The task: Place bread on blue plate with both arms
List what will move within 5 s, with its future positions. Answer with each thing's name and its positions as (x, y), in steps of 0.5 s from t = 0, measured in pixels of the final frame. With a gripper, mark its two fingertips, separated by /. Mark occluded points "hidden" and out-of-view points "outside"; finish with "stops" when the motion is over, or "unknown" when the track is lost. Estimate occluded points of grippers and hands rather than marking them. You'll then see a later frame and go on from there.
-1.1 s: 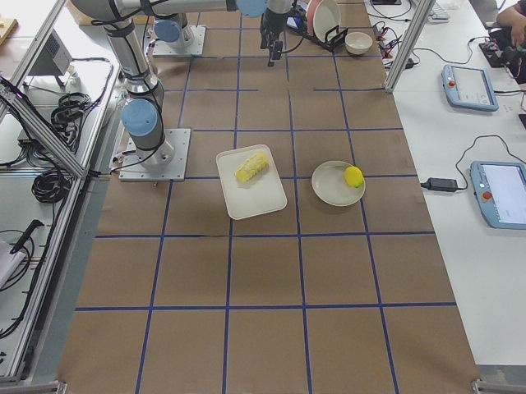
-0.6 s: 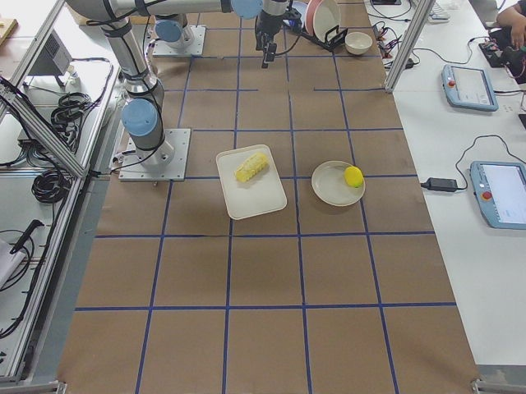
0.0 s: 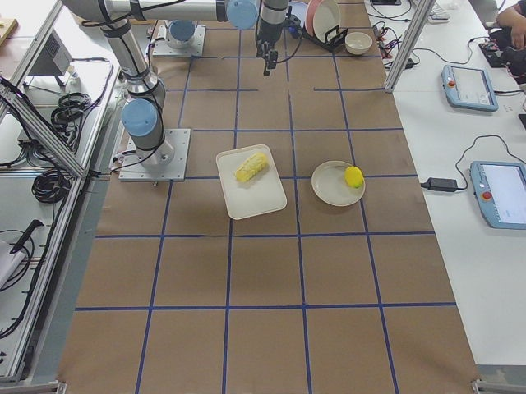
yellow bread: (251, 167) (251, 167) (251, 167) (251, 167) (251, 167) (251, 167) (251, 163) (251, 154) (252, 114) (250, 89) (249, 83)
blue plate: (295, 15) (295, 15) (295, 15) (295, 15) (295, 14) (294, 12) (290, 6) (284, 1) (279, 8) (283, 33) (286, 57)
left gripper: (266, 76)/(269, 71) (268, 122)/(271, 117) (264, 149)/(264, 144) (256, 166)/(252, 159) (258, 169)/(252, 162) (260, 171)/(254, 163) (258, 168)/(253, 161) (257, 157)/(254, 150) (256, 116)/(256, 110) (254, 90)/(255, 85) (252, 85)/(253, 80)
right gripper: outside outside outside (297, 7)/(300, 5) (297, 5)/(300, 3) (297, 3)/(299, 1) outside outside outside (287, 34)/(288, 31) (288, 44)/(288, 41)

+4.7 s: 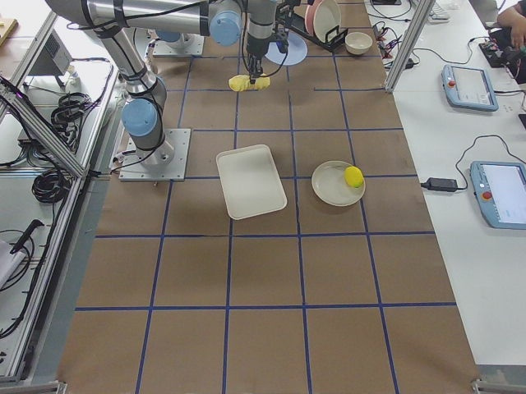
yellow bread: (249, 83) (249, 83) (249, 85) (253, 88) (264, 89) (278, 87) (293, 86) stops
blue plate: (286, 48) (286, 65) (287, 79) (286, 86) (286, 88) stops
left gripper: (252, 85)/(253, 80) (252, 85)/(253, 80) (253, 86)/(253, 81) (257, 89)/(257, 84) (268, 90)/(267, 85) (283, 89)/(281, 83) (298, 88)/(295, 82) (301, 86)/(298, 80) (290, 85)/(288, 79) (275, 84)/(273, 79) (259, 83)/(259, 78)
right gripper: (287, 34)/(288, 31) (288, 53)/(289, 49) (290, 63)/(291, 58) (294, 54)/(294, 49) outside outside outside outside outside outside outside

